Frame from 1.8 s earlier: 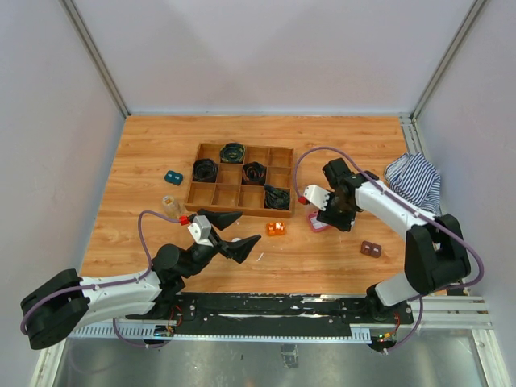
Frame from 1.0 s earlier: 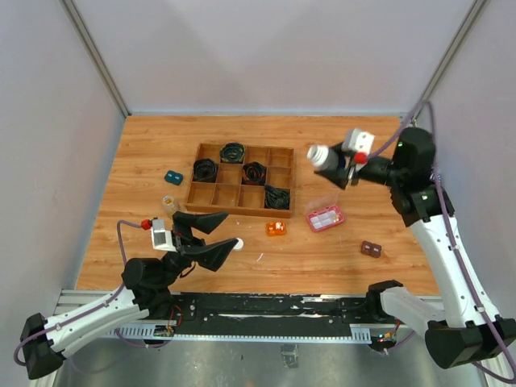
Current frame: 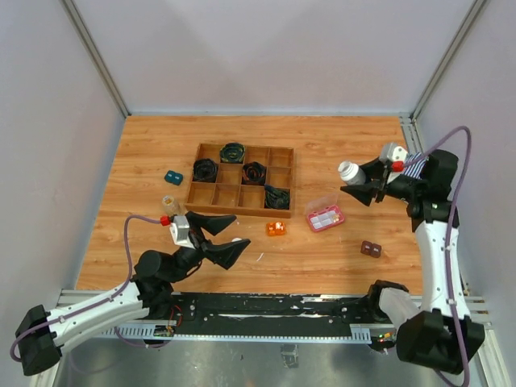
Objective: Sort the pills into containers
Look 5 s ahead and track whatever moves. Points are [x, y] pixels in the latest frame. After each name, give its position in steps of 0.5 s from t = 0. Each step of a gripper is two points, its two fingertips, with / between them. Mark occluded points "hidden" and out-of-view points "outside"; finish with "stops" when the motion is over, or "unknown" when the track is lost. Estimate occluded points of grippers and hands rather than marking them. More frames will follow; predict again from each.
white pill bottle: [352, 174] [348, 189] [344, 204] [340, 216] hidden hidden hidden hidden hidden hidden hidden
robot's right gripper: [342, 186]/[348, 170] [346, 234]/[346, 218] [349, 227]/[347, 212] [348, 223]/[344, 209] [347, 223]/[342, 209] [346, 221]/[340, 208] [348, 219]/[341, 206] [348, 218]/[340, 205] [348, 215]/[339, 203] stops

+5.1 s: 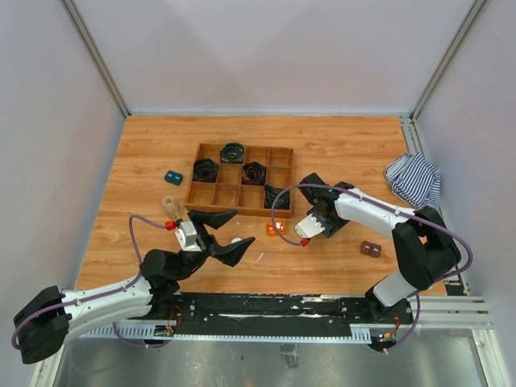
robot's right gripper: [347, 215]/[336, 204] [347, 214]/[337, 204] [346, 215]/[335, 205] [347, 215]/[336, 204] [346, 213]/[336, 202] [346, 214]/[336, 202] [346, 213]/[336, 202] [345, 213]/[335, 202] [345, 215]/[336, 203] [346, 215]/[337, 203] [339, 202]/[338, 185]

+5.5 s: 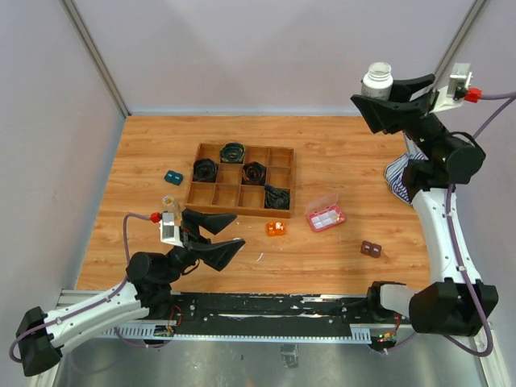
white pill bottle: [377, 85] [349, 156] [347, 174] [338, 146] [329, 176] [339, 206] [343, 221] hidden hidden hidden [310, 200]
robot's left gripper: [236, 215]/[244, 239] [241, 217]/[251, 240] [233, 216]/[247, 242] [236, 216]/[250, 240] stops
robot's right gripper: [356, 93]/[364, 78] [334, 168]/[337, 151] [336, 185]/[339, 172] [326, 153]/[332, 141] [326, 189]/[327, 172] [341, 227]/[338, 212] [346, 228]/[342, 214] [346, 224]/[342, 211] [347, 222]/[341, 208] [348, 220]/[342, 207] [335, 217]/[333, 202]

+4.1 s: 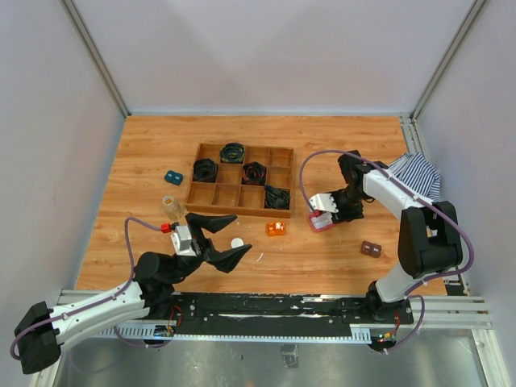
white pill bottle: hidden hidden [310, 200] [305, 177] [310, 198] [309, 202] [308, 203] [308, 203] [309, 205] [310, 208] [308, 213]
white bottle cap: [237, 243] hidden hidden hidden hidden hidden hidden hidden hidden [273, 214] [283, 211]
robot's left gripper: [237, 216]/[251, 244] [237, 216]/[251, 244] [239, 226]/[254, 241] [235, 230]/[251, 232] [233, 236]/[256, 240] [229, 238]/[247, 241] [231, 241]/[247, 244] [234, 241]/[244, 243] [254, 227]/[262, 229] [274, 211]/[277, 216] [282, 208]/[285, 212]
robot's right gripper: [348, 220]/[342, 207] [348, 220]/[343, 207] [321, 218]/[321, 202] [293, 189]/[295, 175] [299, 212]/[300, 195] [299, 215]/[300, 199] [299, 216]/[300, 199] [299, 216]/[300, 200] [299, 217]/[299, 200] [302, 222]/[302, 204] [299, 226]/[298, 208]

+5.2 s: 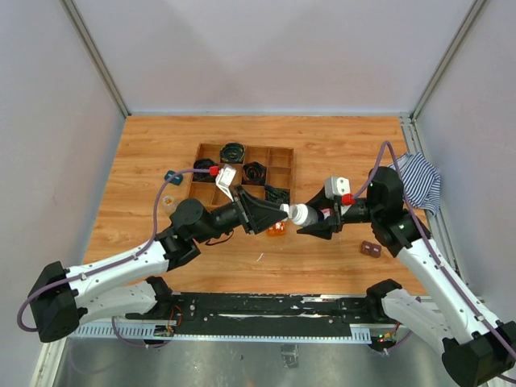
robot's left gripper: [283, 209]/[287, 213] [287, 211]/[290, 214] [286, 210]/[290, 214] [287, 210]/[291, 213] [287, 210]/[292, 213] [290, 212]/[295, 218] [290, 213]/[293, 222] [282, 212]/[293, 229] [257, 219]/[263, 239] [252, 203]/[261, 212] [265, 198]/[285, 202]

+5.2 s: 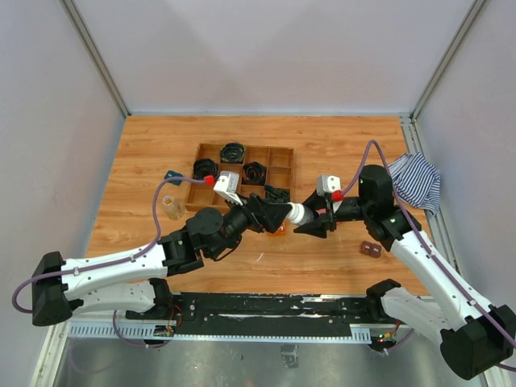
robot's left gripper: [271, 200]/[290, 204] [280, 202]/[296, 207] [287, 207]/[298, 210] [290, 213]/[298, 220] [293, 217]/[297, 230] [279, 216]/[286, 251] [264, 215]/[270, 231] [282, 206]/[301, 215] [282, 209]/[299, 217] [288, 212]/[298, 218] [291, 216]/[298, 225]

